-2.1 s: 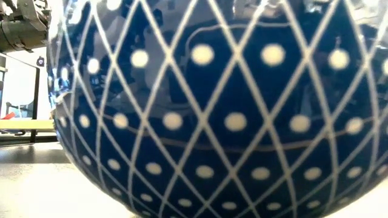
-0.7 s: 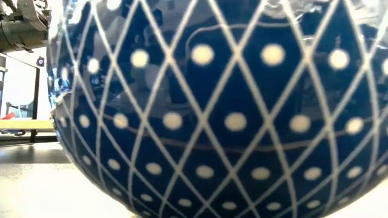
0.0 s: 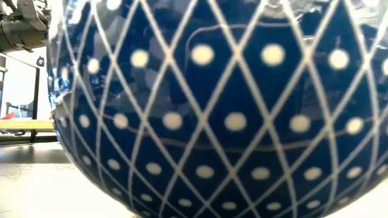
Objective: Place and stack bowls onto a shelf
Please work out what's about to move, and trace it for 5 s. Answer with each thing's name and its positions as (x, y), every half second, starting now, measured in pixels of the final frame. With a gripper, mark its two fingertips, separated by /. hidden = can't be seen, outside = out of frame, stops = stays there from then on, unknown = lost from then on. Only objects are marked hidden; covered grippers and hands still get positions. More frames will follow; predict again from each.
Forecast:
black robot gripper: (82, 51)/(70, 54) (85, 45)/(72, 48) outside outside outside outside outside outside outside outside (76, 74)/(70, 76)

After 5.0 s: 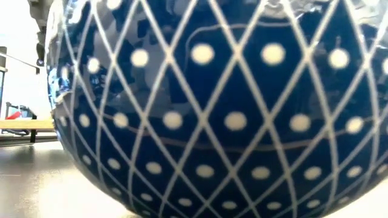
white patterned bowl: (50, 88) (35, 96) (29, 102) (27, 105) stops
black robot gripper: (76, 74)/(70, 76) (58, 82)/(52, 85) (53, 91)/(46, 94) (66, 68)/(49, 70) (76, 48)/(57, 51) outside outside outside outside outside outside

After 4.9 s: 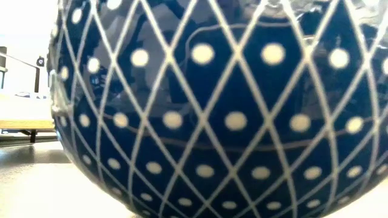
cream bowl: hidden hidden hidden hidden hidden hidden (9, 49) (17, 49) (22, 57) (19, 72) (18, 85)
black robot gripper: outside outside outside outside outside outside outside outside (23, 23)/(17, 25) (18, 46)/(12, 48) (28, 39)/(19, 44)

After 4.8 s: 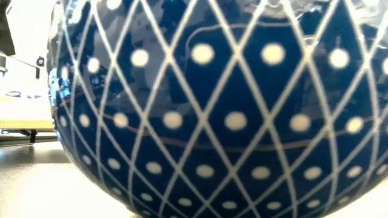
cream bowl: (17, 79) (20, 93) (21, 99) stops
black robot gripper: (15, 53)/(8, 56) (47, 19)/(34, 24) outside outside outside outside outside outside outside outside outside

